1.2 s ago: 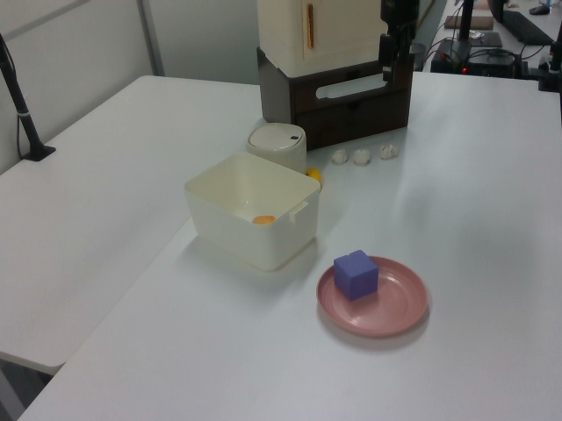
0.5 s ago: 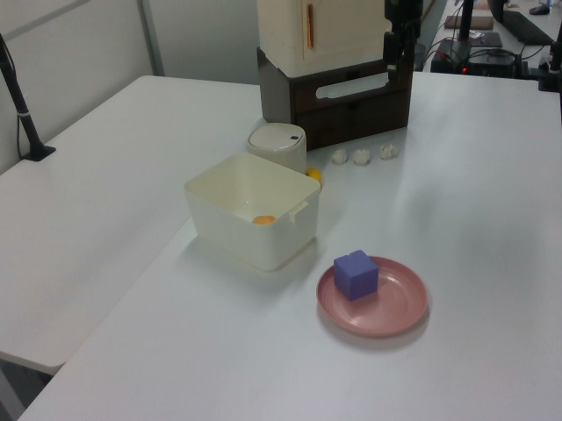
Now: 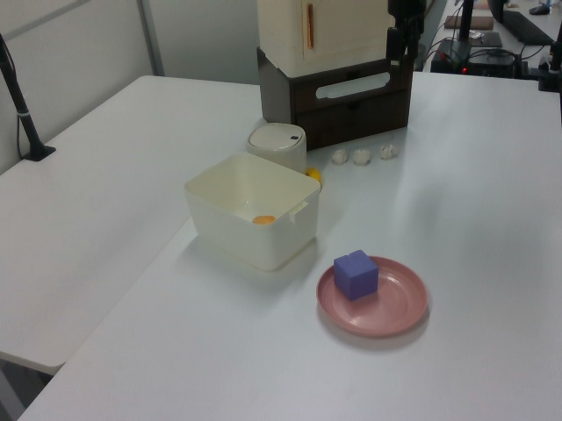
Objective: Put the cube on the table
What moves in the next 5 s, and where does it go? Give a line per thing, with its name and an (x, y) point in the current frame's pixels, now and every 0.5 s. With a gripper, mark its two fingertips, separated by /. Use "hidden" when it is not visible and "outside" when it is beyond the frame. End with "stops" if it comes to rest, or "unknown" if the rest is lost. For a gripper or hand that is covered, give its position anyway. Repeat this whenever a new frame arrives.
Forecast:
purple cube: (356, 275) (356, 275) (356, 275) (356, 275) (356, 275) (356, 275) (356, 275) (354, 255) (374, 198) (389, 175) (406, 201)
gripper: (413, 57)/(398, 74) (418, 59)/(404, 76) (412, 81)/(401, 98) (401, 119)/(396, 139) (372, 187)/(382, 211) (361, 223)/(383, 248) (347, 257)/(368, 286) (348, 246)/(360, 265) (369, 184)/(378, 199) (386, 161)/(392, 177) (393, 101)/(383, 121)

